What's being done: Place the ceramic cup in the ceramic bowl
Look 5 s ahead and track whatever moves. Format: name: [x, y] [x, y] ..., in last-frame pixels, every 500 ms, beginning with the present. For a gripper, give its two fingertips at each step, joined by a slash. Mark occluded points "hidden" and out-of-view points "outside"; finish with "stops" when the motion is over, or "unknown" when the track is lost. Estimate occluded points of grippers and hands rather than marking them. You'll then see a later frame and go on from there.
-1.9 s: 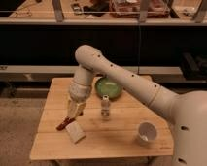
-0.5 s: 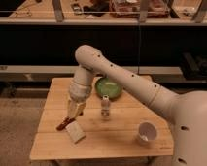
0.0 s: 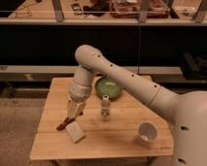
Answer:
robot's right gripper: [73, 117]/[71, 115] [77, 114]/[75, 112] [109, 95]/[107, 93] [134, 96]/[133, 93] [137, 97]/[136, 95] [160, 98]/[159, 96] [157, 103]/[156, 101] [156, 113]/[155, 107] [155, 122]/[154, 105] [155, 122]/[154, 105] [155, 128]/[153, 111]

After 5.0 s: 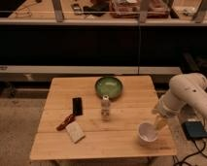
white ceramic cup: [147, 133] [147, 133] [148, 133] [147, 134] [144, 132] [137, 113] [131, 97] [127, 86] [122, 81] [117, 83] [112, 85]
robot's right gripper: [155, 128]/[153, 111] [153, 129]/[151, 113] [149, 130]/[147, 114] [146, 130]/[145, 122] [141, 126]/[141, 125] [135, 108]/[135, 107] [132, 90]/[133, 89] [128, 81]/[129, 80] [125, 76]/[126, 75] [120, 81]/[121, 80] [114, 81]/[115, 81]

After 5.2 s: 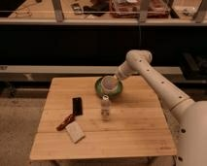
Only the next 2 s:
robot's right gripper: [113, 81]/[114, 80] [114, 81]/[114, 80] [112, 81]/[116, 78] [111, 80]/[121, 73] [110, 80]/[121, 73]

